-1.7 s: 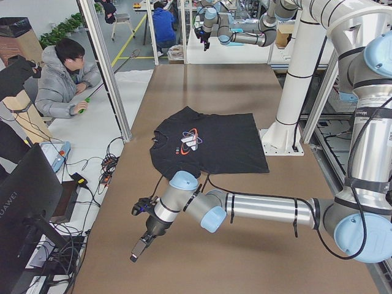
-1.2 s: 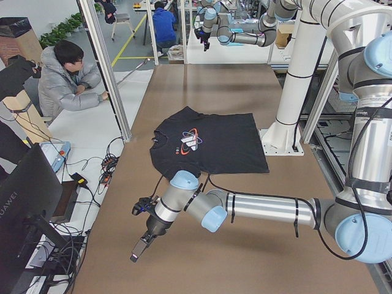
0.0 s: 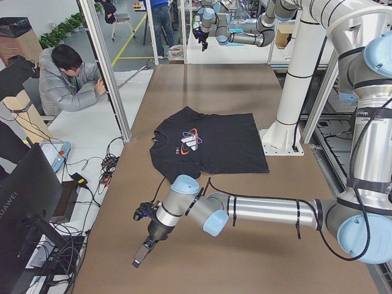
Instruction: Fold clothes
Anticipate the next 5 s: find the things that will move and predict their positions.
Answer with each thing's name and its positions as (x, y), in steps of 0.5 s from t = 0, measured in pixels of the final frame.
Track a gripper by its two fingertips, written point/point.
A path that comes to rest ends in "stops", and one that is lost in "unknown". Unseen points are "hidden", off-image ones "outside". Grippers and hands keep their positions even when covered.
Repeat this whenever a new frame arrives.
left gripper: (134, 265)/(137, 267) (139, 243)/(143, 245) (144, 221)/(148, 223) (148, 202)/(153, 203) (150, 198)/(155, 199) (152, 194)/(157, 195) stops
right gripper: (203, 51)/(206, 50) (197, 60)/(200, 58) (191, 69)/(194, 67) (186, 77)/(189, 76) (186, 88)/(189, 86) (186, 99)/(189, 97) (187, 104)/(189, 103) (188, 106)/(190, 104) (188, 107)/(189, 105) (187, 107)/(188, 106) (184, 109)/(186, 108)

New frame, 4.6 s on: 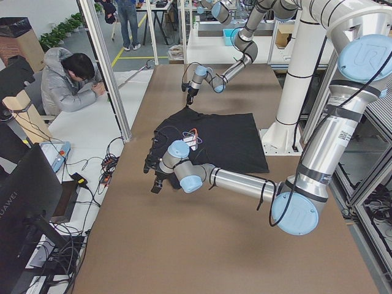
left gripper: (153, 192)/(157, 193) (152, 191)/(157, 192) (151, 190)/(156, 192) (151, 189)/(156, 191) (153, 187)/(158, 189) (156, 185)/(160, 187) (161, 186)/(166, 188) (169, 190)/(173, 191) (175, 189)/(179, 190) (177, 181)/(180, 183) (178, 173)/(181, 175)
right gripper: (187, 107)/(188, 106) (183, 110)/(185, 109) (180, 113)/(182, 112) (177, 115)/(179, 115) (176, 116)/(178, 116) (175, 117)/(177, 116) (175, 116)/(177, 116) (174, 115)/(176, 115) stops

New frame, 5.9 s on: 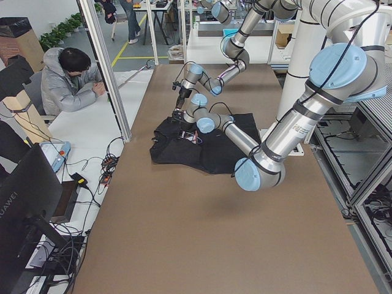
left gripper: (181, 138)/(183, 138) (172, 141)/(176, 142) (172, 139)/(177, 140) (187, 144)/(192, 145) (205, 150)/(210, 150) (225, 155)/(230, 155) (243, 160)/(250, 159) (244, 160)/(251, 159) (245, 160)/(252, 159) (246, 160)/(253, 159) (253, 164)/(260, 163)
right gripper: (175, 113)/(178, 112) (175, 113)/(178, 112) (175, 113)/(178, 112) (190, 105)/(192, 104) (206, 97)/(209, 95) (221, 101)/(223, 99) (235, 105)/(237, 104) (240, 108)/(242, 107) (245, 111)/(247, 110) (250, 113)/(252, 113) (251, 112)/(252, 112)

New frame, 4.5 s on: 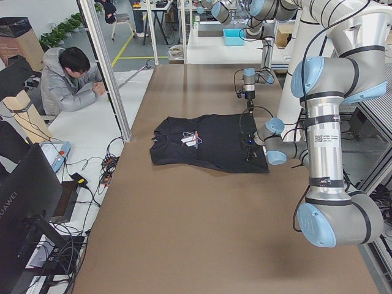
black printed t-shirt: (211, 143) (211, 142) (211, 142) (211, 142) (211, 142) (211, 142) (211, 142) (210, 140) (212, 138) (218, 133) (223, 130)
left gripper: (246, 160)/(253, 159) (253, 164)/(260, 163) (260, 168)/(267, 167) (265, 172)/(272, 172) (267, 177)/(274, 177) (267, 174)/(272, 175) (267, 170)/(270, 171) (264, 163)/(267, 164) (263, 151)/(266, 153) (266, 134)/(269, 135) (268, 120)/(270, 121)
right gripper: (251, 113)/(252, 113) (251, 112)/(252, 112) (251, 111)/(252, 111) (251, 110)/(252, 110) (251, 110)/(252, 110) (251, 110)/(252, 110) (251, 109)/(252, 109) (251, 106)/(253, 106) (252, 100)/(253, 100) (253, 88)/(255, 88) (252, 79)/(253, 78)

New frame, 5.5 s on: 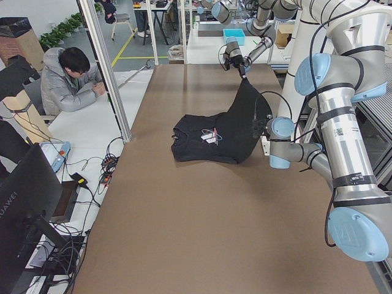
black printed t-shirt: (225, 129) (214, 133) (208, 134) (203, 134) (202, 135) (200, 136) (199, 137) stops
left gripper: (267, 118)/(269, 119) (245, 121)/(248, 122) (230, 128)/(232, 129) (215, 135)/(218, 137) (203, 149)/(206, 150) (197, 157)/(199, 157) (191, 161)/(194, 162) (188, 162)/(191, 162) (186, 158)/(189, 159) (185, 158)/(187, 159) (183, 159)/(186, 159)
right gripper: (244, 78)/(246, 77) (229, 82)/(231, 82) (219, 87)/(221, 87) (210, 91)/(212, 91) (202, 94)/(204, 94) (198, 96)/(200, 96) (195, 98)/(197, 98) (193, 100)/(195, 100) (191, 100)/(193, 100) (190, 100)/(192, 100) (188, 99)/(190, 99)

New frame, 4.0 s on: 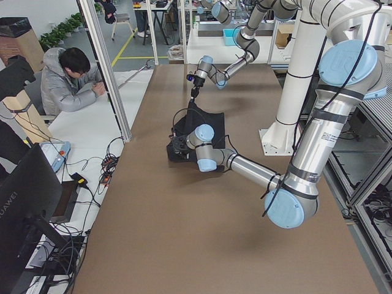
left gripper: (186, 158)/(189, 159) (185, 158)/(187, 159) (183, 159)/(185, 159) (181, 159)/(184, 160) (180, 159)/(184, 159) (178, 159)/(184, 158) (176, 159)/(184, 157) stops
right gripper: (191, 100)/(193, 100) (190, 99)/(192, 99) (188, 98)/(190, 98) (187, 97)/(189, 97) (187, 98)/(190, 98) (188, 98)/(192, 99) (190, 98)/(194, 100) (202, 104)/(206, 105) (210, 109)/(215, 110) (218, 114)/(222, 114) (222, 113)/(224, 113)

